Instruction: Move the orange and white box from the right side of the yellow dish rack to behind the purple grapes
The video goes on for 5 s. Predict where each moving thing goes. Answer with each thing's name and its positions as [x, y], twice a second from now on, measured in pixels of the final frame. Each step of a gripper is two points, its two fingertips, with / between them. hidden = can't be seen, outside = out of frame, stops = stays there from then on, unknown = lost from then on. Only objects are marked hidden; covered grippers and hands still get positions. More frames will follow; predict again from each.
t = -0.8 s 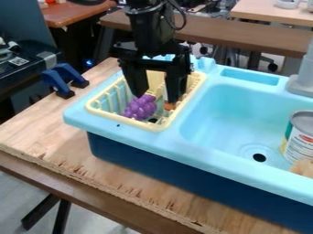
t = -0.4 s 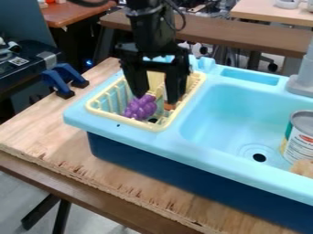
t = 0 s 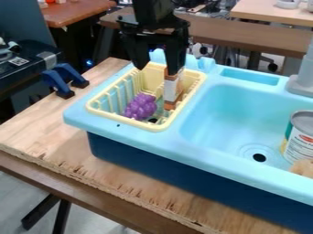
orange and white box: [173, 84] [173, 84] [173, 84] [173, 84] [170, 74] [166, 62] [148, 52] [134, 57] [136, 66] [140, 70] [141, 77]
black robot gripper: [141, 68]/[173, 74] [144, 68]/[174, 74] [147, 70]/[176, 74] [152, 74]/[180, 76] [152, 64]/[178, 67] [152, 52]/[174, 54] [138, 41]/[158, 44] [124, 47]/[145, 50] [124, 57]/[144, 60] [127, 60]/[146, 63] [129, 69]/[149, 70]

